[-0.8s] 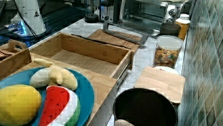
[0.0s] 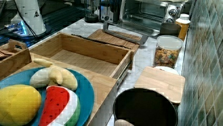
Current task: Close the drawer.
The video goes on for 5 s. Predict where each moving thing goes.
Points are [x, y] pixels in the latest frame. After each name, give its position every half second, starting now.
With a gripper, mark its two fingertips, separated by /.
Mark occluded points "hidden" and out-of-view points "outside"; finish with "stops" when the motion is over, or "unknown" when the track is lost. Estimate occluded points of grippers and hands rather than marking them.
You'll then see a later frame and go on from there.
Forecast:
wooden drawer with black handle: [85, 58] [85, 58] [85, 58] [85, 58] [85, 58] [84, 59] [83, 60] [75, 67] [63, 78] [53, 87] [52, 88]
black robot gripper: [112, 13]/[114, 12] [108, 23]/[110, 23] [105, 32]/[107, 32] [104, 36]/[106, 36] [104, 40]/[106, 40] [103, 44]/[105, 44] [102, 45]/[104, 45] [96, 50]/[98, 50] [85, 60]/[87, 60] [76, 67]/[78, 67] [76, 68]/[78, 68]

